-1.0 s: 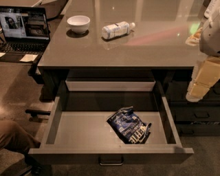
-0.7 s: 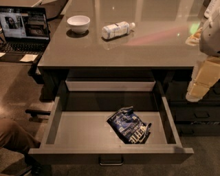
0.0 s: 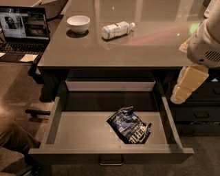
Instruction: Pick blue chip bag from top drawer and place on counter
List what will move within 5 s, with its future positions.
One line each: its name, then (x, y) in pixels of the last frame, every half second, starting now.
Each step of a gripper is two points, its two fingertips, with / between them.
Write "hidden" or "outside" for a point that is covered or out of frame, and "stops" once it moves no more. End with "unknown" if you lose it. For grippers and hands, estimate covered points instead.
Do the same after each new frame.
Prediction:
blue chip bag: (129, 126) (129, 126) (129, 126) (129, 126) (129, 126) (129, 126) (129, 127) (129, 127) (129, 128) (129, 128) (139, 116)
robot gripper: (176, 101)/(181, 48) (154, 107)/(164, 63) (131, 113)/(147, 78) (115, 118)/(135, 90) (112, 120)/(134, 97) (111, 126)/(132, 104) (109, 132)/(131, 111) (112, 133)/(129, 114) (116, 131)/(125, 120) (118, 129)/(123, 123) (127, 117)/(131, 112)

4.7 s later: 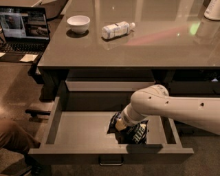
blue chip bag: (129, 128) (144, 110) (159, 93) (167, 76) (160, 61) (155, 52) (153, 49) (147, 43) (137, 36) (133, 35) (130, 38)
robot gripper: (119, 129)/(122, 124) (132, 111)/(136, 106) (145, 93)/(149, 88) (152, 76)/(156, 70) (146, 60)/(149, 54) (141, 51)/(145, 45) (140, 48)/(143, 42) (136, 42)/(139, 37) (127, 35)/(131, 30) (123, 35)/(127, 30) (120, 39)/(124, 33)

